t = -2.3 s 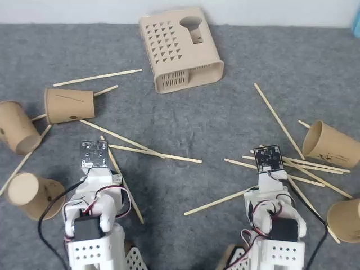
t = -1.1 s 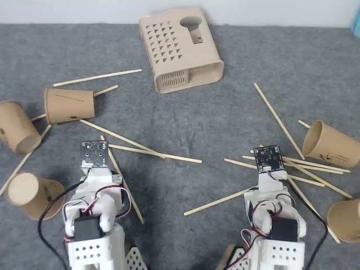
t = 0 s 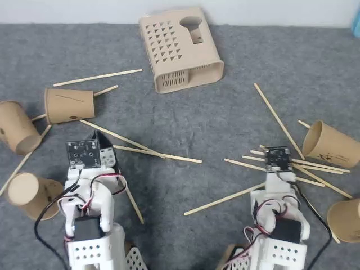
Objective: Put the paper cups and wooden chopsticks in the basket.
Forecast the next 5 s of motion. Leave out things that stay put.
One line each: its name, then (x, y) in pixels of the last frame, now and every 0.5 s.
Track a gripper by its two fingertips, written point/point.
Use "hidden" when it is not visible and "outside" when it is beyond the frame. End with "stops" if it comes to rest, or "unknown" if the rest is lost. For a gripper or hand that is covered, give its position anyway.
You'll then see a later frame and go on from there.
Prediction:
beige plastic basket: (181, 51) (181, 51) (181, 51) (181, 51) (181, 51) (181, 51) (181, 49) (179, 47) (192, 82) (191, 91) (190, 100)
left gripper: (92, 132)/(97, 130) (102, 113)/(119, 112) (111, 94)/(141, 93) (130, 83)/(165, 84) (164, 79)/(195, 88) (189, 62)/(191, 83) (194, 53)/(191, 72) (191, 50)/(190, 63) (200, 88)/(199, 103) (192, 96)/(191, 115) (183, 104)/(184, 127)

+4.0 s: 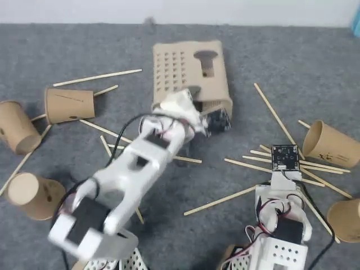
beige plastic basket: (192, 82) (191, 91) (190, 100) (189, 107) stops
left gripper: (200, 88)/(199, 103) (192, 96)/(191, 115) (183, 104)/(184, 127) (171, 112)/(177, 132) (143, 125)/(161, 126) (133, 139)/(145, 141) (143, 141)/(152, 142) (140, 136)/(146, 135) (134, 134)/(140, 133) (142, 138)/(149, 137) (145, 130)/(152, 130)

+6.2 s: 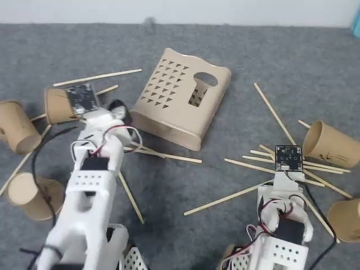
beige plastic basket: (182, 100) (181, 96) (179, 91) (177, 85) (176, 83) (176, 83) (175, 84) (169, 87) (162, 91) (161, 97) (164, 102)
wooden chopstick: (97, 78) (97, 78) (97, 78) (97, 78) (97, 78) (97, 78) (96, 78) (91, 78) (86, 79) stops
left gripper: (113, 101)/(120, 100) (120, 99)/(126, 98) (122, 93)/(128, 92) (119, 79)/(125, 78) (124, 85)/(145, 89) (140, 111)/(178, 104) (149, 117)/(181, 105) (153, 123)/(178, 120) (157, 128)/(176, 135) (157, 133)/(180, 143) (147, 138)/(176, 145)

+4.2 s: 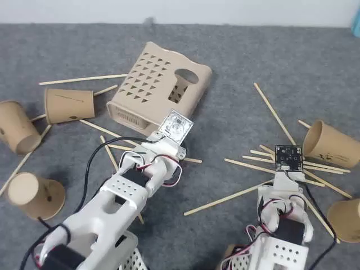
beige plastic basket: (160, 92) (163, 99) (164, 102) (164, 102) (164, 102) (164, 102) (163, 102) (170, 104) (175, 105) stops
left gripper: (159, 130)/(174, 141) (156, 135)/(184, 144) (133, 139)/(152, 143) (109, 142)/(115, 142) (105, 143)/(110, 142) (101, 142)/(106, 141) stops
right gripper: (282, 159)/(286, 159) (282, 159)/(286, 159) (282, 157)/(287, 157) (269, 141)/(275, 139) (229, 110)/(238, 105) (180, 85)/(192, 76) (179, 86)/(190, 78) (186, 85)/(199, 77) (190, 84)/(207, 76) (191, 83)/(212, 77) (191, 83)/(218, 78)

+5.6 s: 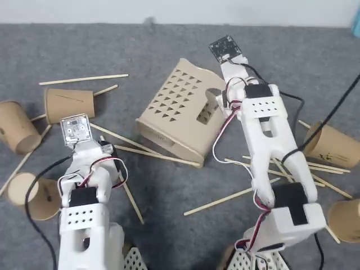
beige plastic basket: (190, 113) (195, 116) (195, 116) (195, 116) (195, 116) (195, 116) (198, 117) (212, 100) (238, 75) (242, 69) (228, 77)
right gripper: (207, 90)/(228, 83) (214, 96)/(232, 92) (214, 96)/(244, 88) (214, 97)/(239, 88) (214, 98)/(234, 87) (213, 98)/(228, 88) (217, 99)/(228, 90) (229, 83)/(240, 77) (244, 62)/(253, 57) (240, 59)/(249, 54) (225, 68)/(234, 63)

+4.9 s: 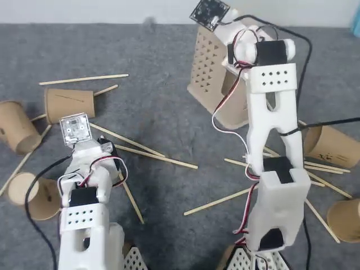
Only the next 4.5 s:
beige plastic basket: (230, 74) (219, 90) (218, 92) (218, 92) (215, 91) (212, 91) (208, 90) (198, 101) stops
right gripper: (229, 65)/(238, 60) (209, 80)/(218, 76) (203, 87)/(219, 80) (238, 89)/(262, 85) (242, 88)/(266, 85) (236, 88)/(257, 84) (231, 87)/(249, 83) (222, 94)/(234, 84) (226, 93)/(242, 80) (239, 76)/(259, 71)

